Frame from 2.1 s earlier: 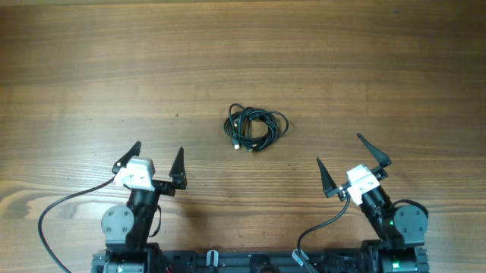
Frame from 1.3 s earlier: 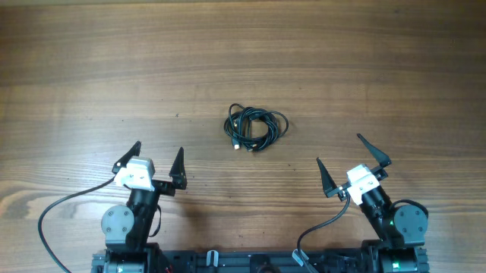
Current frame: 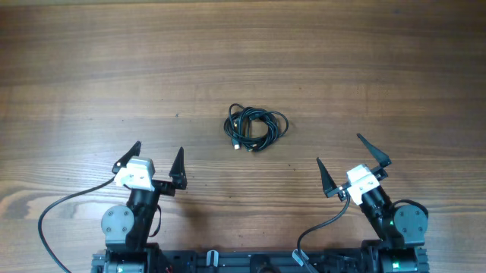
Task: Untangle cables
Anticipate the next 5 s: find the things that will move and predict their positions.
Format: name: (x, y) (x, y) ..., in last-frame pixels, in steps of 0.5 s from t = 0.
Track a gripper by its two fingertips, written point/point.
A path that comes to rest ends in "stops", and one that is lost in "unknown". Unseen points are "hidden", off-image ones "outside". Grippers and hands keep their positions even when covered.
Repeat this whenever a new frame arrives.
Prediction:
black cable bundle: (254, 128) (254, 128) (254, 128) (254, 128) (254, 128) (254, 128) (254, 128) (254, 128) (254, 128) (254, 128) (247, 112)
robot's left gripper: (140, 142)/(180, 148) (140, 142)/(180, 148) (140, 142)/(180, 148) (139, 142)/(179, 148) (132, 136)/(173, 139) (129, 104)/(171, 103) (159, 78)/(199, 78) (198, 85)/(221, 82) (223, 108)/(238, 107) (227, 112)/(234, 111) (230, 103)/(230, 103)
robot's right gripper: (319, 158)/(357, 135) (319, 158)/(357, 135) (320, 158)/(356, 135) (319, 159)/(355, 135) (320, 154)/(358, 130) (318, 123)/(355, 94) (302, 99)/(327, 73) (297, 91)/(312, 83) (299, 90)/(317, 87) (300, 91)/(318, 88) (293, 90)/(310, 89)

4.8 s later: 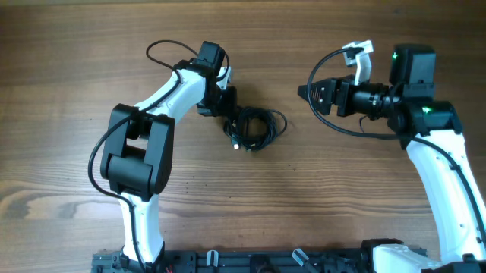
black cable bundle: (253, 127) (239, 88) (251, 83) (264, 77) (261, 64) (281, 82) (269, 104) (262, 118) (263, 118) stops
robot's left gripper: (231, 112)/(232, 112) (231, 69)/(231, 69) (252, 56)/(252, 56) (259, 49)/(259, 49) (267, 36)/(267, 36) (257, 49)/(257, 49) (243, 118)/(243, 118) (201, 142)/(201, 142) (180, 146)/(201, 136) (216, 98)/(233, 85) (263, 117)/(280, 113)
robot's right gripper: (300, 90)/(318, 88) (275, 87)/(293, 88) (269, 79)/(281, 81) (261, 71)/(272, 72) (261, 71)/(266, 72) (301, 76)/(306, 81) (311, 78)/(319, 84) (311, 79)/(320, 85) (311, 79)/(320, 85) (310, 82)/(320, 89) (312, 84)/(323, 91)

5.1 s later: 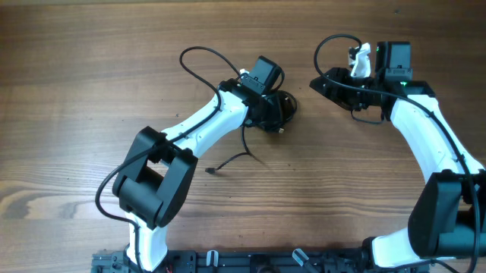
black cable bundle: (267, 118) (266, 116) (266, 115) (281, 100) (291, 100) (272, 96) (269, 94) (272, 97) (278, 99) stops
robot's left gripper: (263, 117)/(279, 113) (254, 124)/(264, 116) (256, 121)/(257, 120) (266, 90)/(267, 90) (275, 89)/(276, 89) (251, 87)/(252, 87) (251, 89)/(252, 89) (259, 91)/(260, 90) (265, 94)/(265, 93) stops
robot's right gripper: (312, 84)/(324, 92) (312, 87)/(325, 95) (312, 87)/(325, 95) (303, 75)/(310, 78) (329, 58)/(333, 62) (307, 78)/(307, 78) (296, 81)/(296, 82) (278, 87)/(278, 87) (284, 76)/(286, 77) (313, 79)/(315, 80) (307, 87)/(308, 88)

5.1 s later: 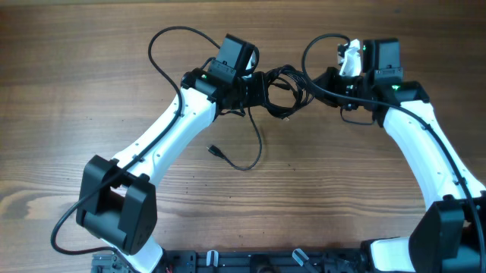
robot's right gripper: (306, 87)/(307, 87) (283, 87)/(284, 87) (304, 89)/(304, 89) (303, 87)/(303, 87) (283, 88)/(283, 88) (308, 88)/(309, 88) (305, 86)/(305, 86) (293, 87)/(293, 87) (289, 84)/(290, 84) (294, 77)/(294, 77) (312, 89)/(312, 89)

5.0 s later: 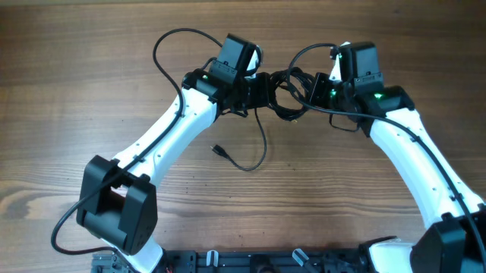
black cable bundle: (284, 102) (284, 102) (277, 108) (273, 114) (283, 112) (281, 113) (277, 116) (283, 115) (299, 109) stops
robot's left gripper: (272, 95)/(273, 95) (272, 95)/(272, 95) (271, 95)/(272, 95) (273, 95)/(273, 95) (280, 98)/(280, 98) (282, 96)/(282, 96) (282, 94)/(282, 94) (270, 97)/(271, 97) (267, 97)/(271, 97) (269, 92)/(277, 89) (283, 103)/(293, 100)
robot's right gripper: (312, 89)/(312, 89) (312, 94)/(312, 94) (298, 81)/(298, 81) (295, 85)/(296, 85) (308, 80)/(312, 81) (291, 85)/(297, 82) (291, 62)/(292, 62) (332, 78)/(332, 78) (345, 96)/(348, 97) (324, 88)/(335, 95) (323, 89)/(334, 96)

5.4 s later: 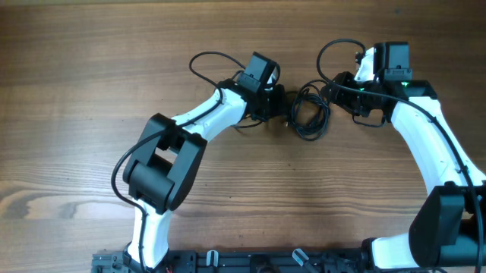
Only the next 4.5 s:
black cable bundle: (302, 113) (313, 117) (310, 117) (314, 113) (317, 109) (321, 105) (321, 106) (321, 107) (322, 110) (323, 114)
robot's left gripper: (285, 109)/(291, 108) (299, 123)/(303, 122) (296, 114)/(296, 114) (299, 86)/(300, 86) (289, 70)/(289, 70) (279, 66)/(288, 67) (299, 90)/(315, 88) (305, 92)/(323, 89) (309, 92)/(321, 88) (312, 97)/(313, 97)
robot's right gripper: (322, 91)/(334, 98) (322, 93)/(334, 100) (312, 92)/(322, 98) (305, 81)/(310, 85) (313, 86)/(314, 86) (325, 88)/(326, 89) stops

